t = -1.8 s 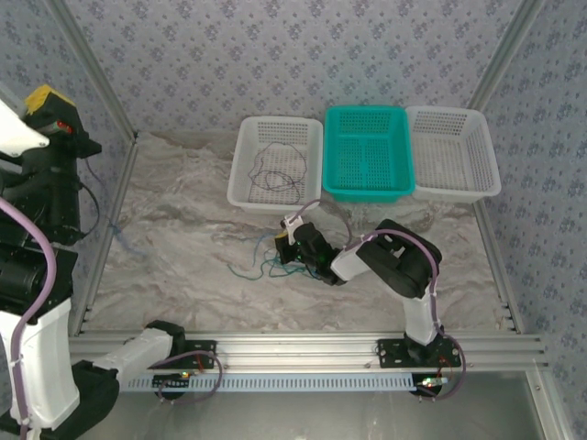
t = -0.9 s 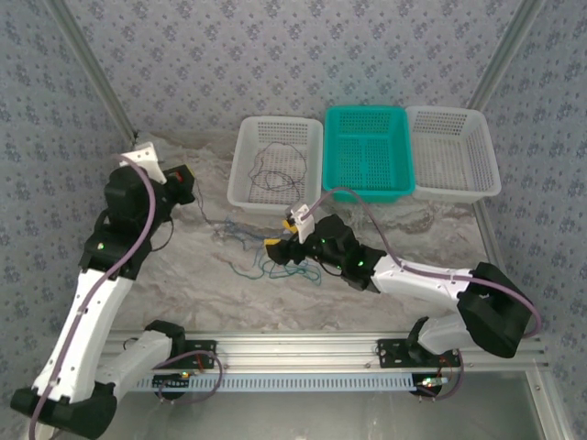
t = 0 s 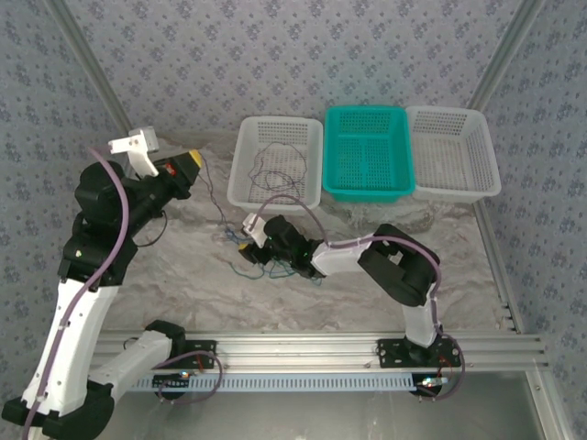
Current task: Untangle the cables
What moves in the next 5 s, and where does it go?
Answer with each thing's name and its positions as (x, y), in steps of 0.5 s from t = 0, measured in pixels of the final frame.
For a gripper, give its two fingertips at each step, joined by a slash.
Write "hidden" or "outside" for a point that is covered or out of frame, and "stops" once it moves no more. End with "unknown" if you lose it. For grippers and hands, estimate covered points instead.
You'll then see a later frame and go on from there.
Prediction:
purple cable: (214, 197) (214, 197) (202, 191) (191, 185) (241, 182) (282, 185) (282, 184) (283, 184) (285, 185) (288, 185) (281, 178)
blue cable: (236, 236) (238, 236) (261, 235) (285, 235) (299, 232) (310, 231) (311, 225) (312, 224) (319, 223) (326, 223) (335, 223)
blue cable: (272, 257) (272, 257) (280, 261) (287, 265) (292, 264) (297, 265) stops
blue cable: (293, 268) (293, 268) (301, 272) (308, 276) (313, 279) (318, 282) stops
green cable: (276, 270) (276, 270) (285, 278) (294, 285) (302, 285) (309, 284) stops
robot's left gripper: (196, 153)/(196, 153) (197, 154)/(197, 154) (142, 158)/(143, 158) (109, 121)/(110, 121) (121, 22)/(122, 22) (218, 48)/(224, 46) (268, 173)/(288, 198) (293, 193)/(298, 228) (304, 196)/(305, 210) (301, 186)/(302, 187) (273, 160)/(274, 161)
robot's right gripper: (242, 245)/(252, 232) (243, 241)/(244, 240) (260, 253)/(260, 253) (286, 241)/(287, 241) (308, 244)/(309, 244) (312, 244)/(312, 244) (312, 233)/(312, 232) (312, 233)/(313, 233) (315, 228)/(316, 228) (325, 233)/(326, 233) (329, 220)/(330, 220)

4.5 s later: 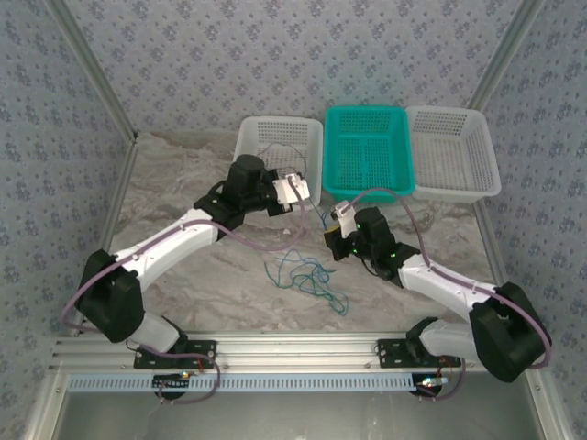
purple cable: (288, 185) (281, 178) (280, 163) (283, 175) stops
blue cable: (326, 223) (335, 223) (347, 240) (346, 221) (339, 204) (331, 206) (329, 204) (327, 201) (325, 198) (324, 193) (323, 191)
robot's left gripper: (301, 186)/(301, 186) (272, 159)/(272, 159) (259, 131)/(260, 131) (239, 130)/(269, 142) (309, 202)/(321, 225) (327, 208)/(332, 220) (330, 212)/(330, 212) (327, 206)/(327, 206) (327, 200)/(327, 200) stops
robot's right gripper: (325, 233)/(326, 233) (330, 221)/(331, 221) (344, 245)/(344, 245) (345, 223)/(345, 223) (336, 197)/(337, 197) (328, 196)/(328, 196) (321, 198)/(327, 198) (335, 218)/(343, 216) (325, 215)/(332, 214) stops

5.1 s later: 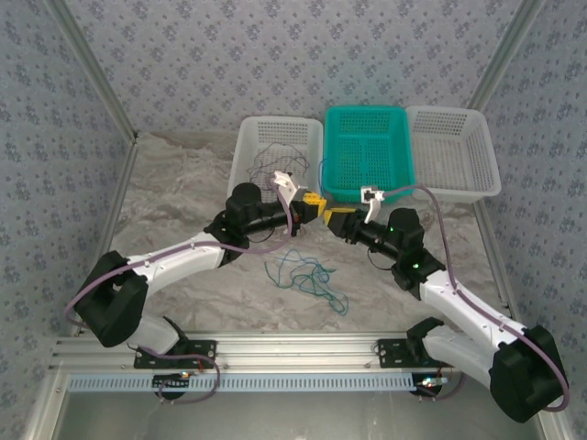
blue cable: (323, 191) (322, 191) (319, 194) (359, 133) (358, 157) (356, 167) stops
blue cable: (297, 265) (297, 265) (297, 265) (297, 265) (297, 265) (297, 265) (297, 265) (297, 260) (297, 247) (296, 237) (295, 226)
blue cable: (318, 282) (318, 282) (318, 282) (318, 282) (318, 282) (318, 282) (318, 282) (317, 278) (312, 266) (307, 257) (300, 256)
green cable: (309, 284) (309, 284) (309, 284) (309, 284) (309, 284) (309, 284) (309, 284) (309, 279) (309, 267) (308, 257) (309, 264)
robot's left gripper: (324, 201)/(324, 201) (323, 201)/(323, 201) (294, 196)/(295, 197) (287, 196)/(301, 212) (253, 202)/(276, 221) (250, 214)/(273, 226) (251, 214)/(274, 227) (249, 213)/(273, 226) (259, 216)/(280, 230) (281, 224)/(299, 240) (283, 216)/(284, 216)
robot's right gripper: (325, 213)/(331, 212) (323, 210)/(323, 209) (378, 204)/(378, 204) (388, 171)/(388, 171) (385, 167)/(391, 173) (355, 191)/(370, 195) (320, 254)/(332, 253) (312, 267)/(315, 266) (311, 230)/(311, 230) (303, 227)/(303, 227) (313, 246)/(315, 246)

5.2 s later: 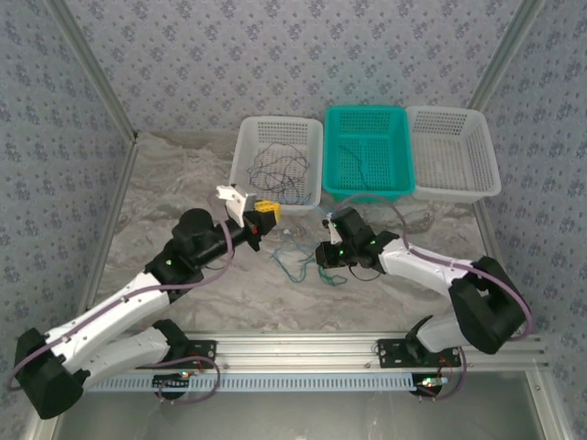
blue cable: (296, 217) (279, 199) (278, 198) (281, 196) (289, 192) (297, 192) (304, 195) (310, 198) (352, 169) (402, 131) (370, 129)
blue cable: (301, 255) (285, 263) (272, 261) (272, 263) (270, 260) (272, 258) (277, 255) (282, 252) (279, 254) (273, 258) (273, 258)
green cable: (312, 270) (303, 288) (275, 286) (276, 285) (278, 281) (276, 277) (271, 274) (266, 270) (252, 271) (235, 273) (230, 273)
robot's left gripper: (279, 206)/(279, 206) (254, 178)/(255, 179) (265, 183)/(266, 183) (265, 183)/(266, 183) (248, 181)/(264, 189) (222, 242)/(242, 229) (233, 271)/(249, 248) (245, 252)/(246, 252) (179, 260)/(180, 259) (186, 254)/(201, 240) (188, 236)/(204, 223)
robot's right gripper: (318, 257)/(320, 257) (319, 256)/(330, 255) (273, 256)/(282, 241) (256, 249)/(260, 243) (255, 236)/(255, 236) (261, 225)/(261, 225) (262, 226)/(262, 225) (278, 213)/(278, 212) (414, 181)/(414, 181) (418, 114)/(418, 115) (373, 104)/(382, 111)

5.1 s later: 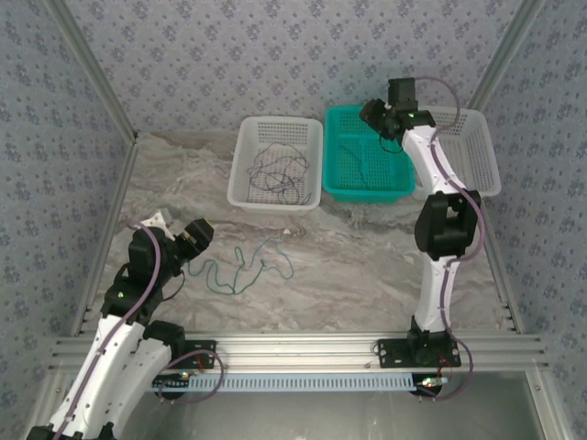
blue cable: (363, 128) (356, 148) (350, 163) stops
blue cable: (273, 258) (273, 258) (273, 258) (273, 258) (274, 259) (294, 218) (342, 174) (367, 166) stops
robot's left gripper: (191, 237)/(208, 224) (194, 237)/(212, 224) (209, 233)/(232, 228) (213, 236)/(238, 231) (212, 235)/(238, 231) (245, 233)/(266, 239) (269, 233)/(289, 247) (216, 239)/(246, 233) (176, 263)/(199, 242) (174, 265)/(196, 244) (180, 252)/(195, 242)
robot's right gripper: (367, 113)/(378, 122) (351, 105)/(374, 124) (293, 229)/(320, 223) (272, 256)/(293, 247) (282, 250)/(282, 250) (292, 218)/(293, 218) (372, 139)/(372, 139) (359, 132)/(378, 139) (324, 189)/(345, 185) (322, 201)/(343, 198) (322, 201)/(344, 198)

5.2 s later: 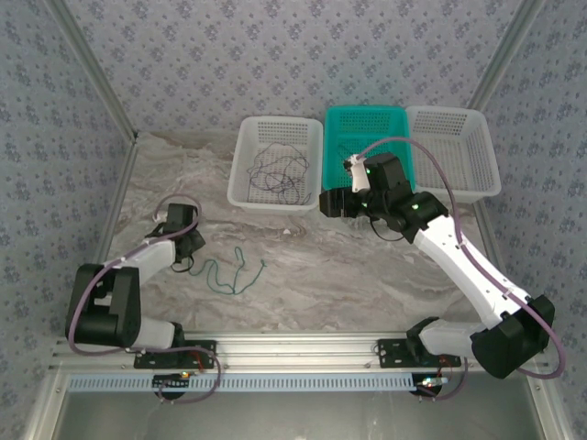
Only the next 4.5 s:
green cable: (229, 273) (227, 272) (235, 252) (229, 254) (231, 244) (234, 242) (244, 246) (255, 238) (249, 230) (242, 222)
robot's left gripper: (182, 246)/(193, 239) (183, 234)/(183, 234) (199, 181)/(200, 181) (214, 179)/(214, 179) (210, 175)/(211, 175) (179, 183)/(180, 183) (175, 189)/(188, 182) (185, 211)/(210, 209) (236, 225)/(252, 229) (251, 211)/(251, 211)
robot's right gripper: (322, 201)/(344, 198) (322, 200)/(344, 198) (291, 206)/(317, 197) (225, 247)/(244, 229) (216, 234)/(223, 229) (246, 240)/(249, 239) (259, 247)/(259, 247) (260, 237)/(260, 237) (257, 239)/(257, 239) (254, 242)/(255, 242)

